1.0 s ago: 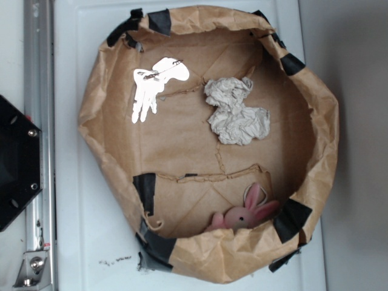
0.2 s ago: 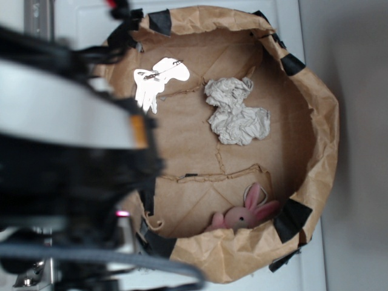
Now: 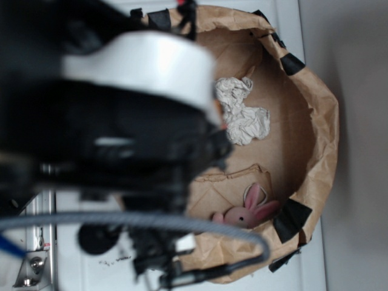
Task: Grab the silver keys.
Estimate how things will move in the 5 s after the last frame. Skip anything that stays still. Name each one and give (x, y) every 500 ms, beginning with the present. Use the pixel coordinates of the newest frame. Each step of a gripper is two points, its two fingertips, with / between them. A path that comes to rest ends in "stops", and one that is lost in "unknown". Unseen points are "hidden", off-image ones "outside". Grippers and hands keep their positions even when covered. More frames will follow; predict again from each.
robot's right gripper: (129, 132)/(143, 224) (181, 96)/(203, 170) (190, 79)/(224, 136) (191, 78)/(225, 135) (177, 74)/(211, 127) (150, 71)/(182, 123) (151, 68)/(182, 119) (161, 61)/(187, 112) (173, 44)/(197, 95) (163, 36)/(185, 88) (158, 41)/(177, 91)

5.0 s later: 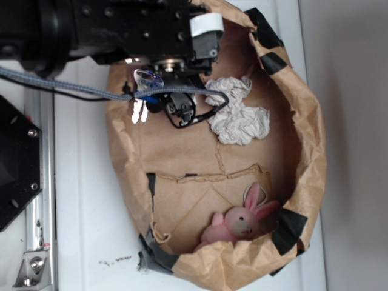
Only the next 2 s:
robot's right gripper: (158, 41)/(177, 91) (166, 58)/(175, 79) (171, 64)/(177, 77) (171, 70)/(177, 83) (171, 106)/(176, 121)

